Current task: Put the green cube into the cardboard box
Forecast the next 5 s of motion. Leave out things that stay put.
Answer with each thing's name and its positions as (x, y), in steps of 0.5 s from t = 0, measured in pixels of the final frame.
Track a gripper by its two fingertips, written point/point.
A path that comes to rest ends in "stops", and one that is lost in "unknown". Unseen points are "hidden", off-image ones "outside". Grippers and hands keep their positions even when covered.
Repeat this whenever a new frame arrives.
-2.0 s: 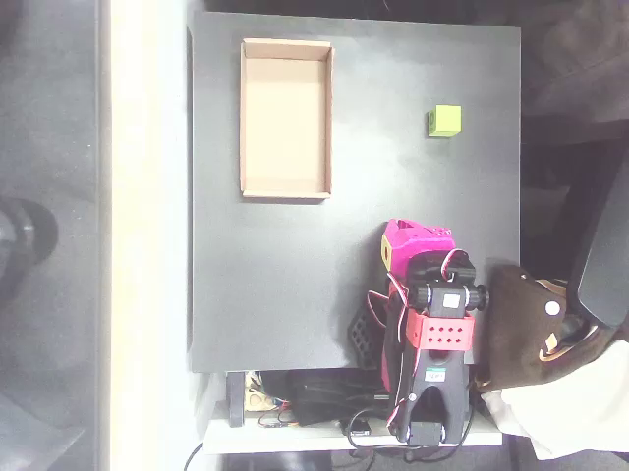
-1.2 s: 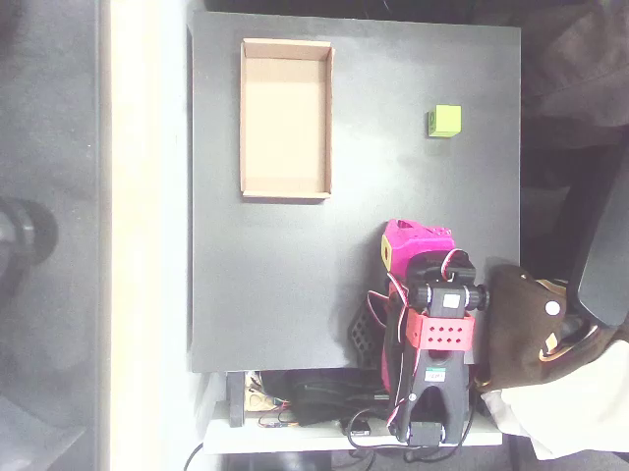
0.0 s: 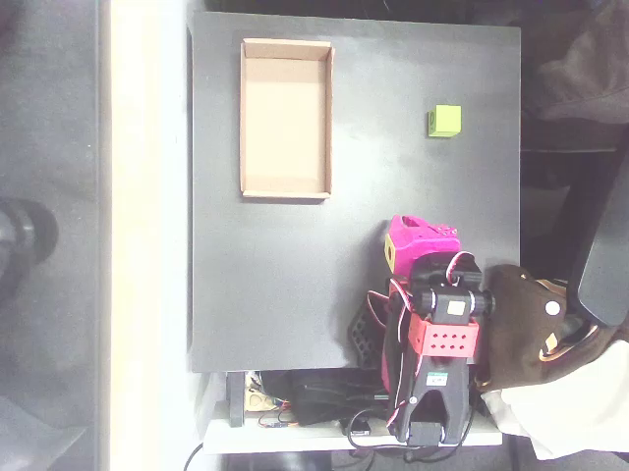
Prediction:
gripper: (400, 220)/(400, 220) (421, 192)/(421, 192) (446, 165)/(446, 165) (460, 97)/(460, 97) (487, 84)/(487, 84) (468, 96)/(501, 105) (439, 107)/(472, 112) (425, 116)/(457, 120) (439, 123)/(469, 129) (432, 130)/(462, 136) (431, 118)/(460, 124)

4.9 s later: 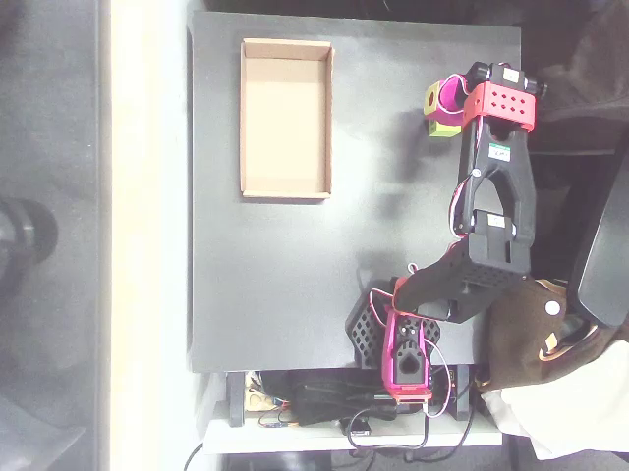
green cube: (445, 121) (445, 121) (447, 121) (461, 111) (488, 80) (495, 53) (413, 46) (318, 75) (299, 100) hidden hidden
gripper: (432, 116)/(461, 122) (429, 120)/(458, 126) (431, 119)/(450, 123) (432, 117)/(449, 121) (463, 73)/(483, 77) (485, 38)/(509, 41) (381, 36)/(408, 30) (287, 71)/(310, 58) (278, 91)/(298, 80) (271, 93)/(288, 83) (273, 103)/(289, 94)

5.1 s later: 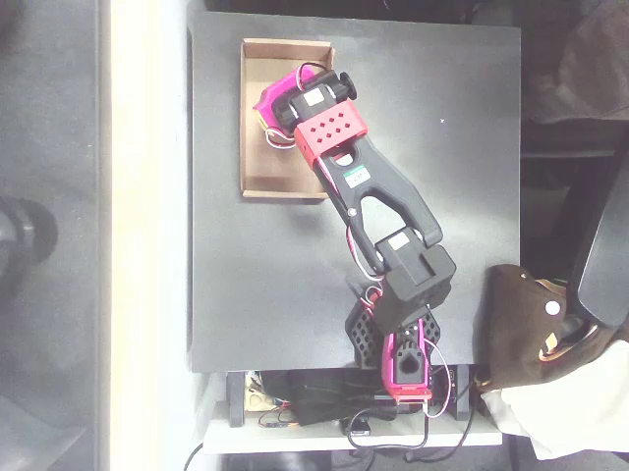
gripper: (273, 103)/(289, 94) (273, 103)/(289, 94) (273, 103)/(297, 89) (267, 76)/(295, 61) (319, 13)/outside outside (461, 36)/(484, 36) (424, 140)/(424, 140) (403, 179)/(403, 179) (395, 211)/(395, 211) (393, 224)/(393, 224)

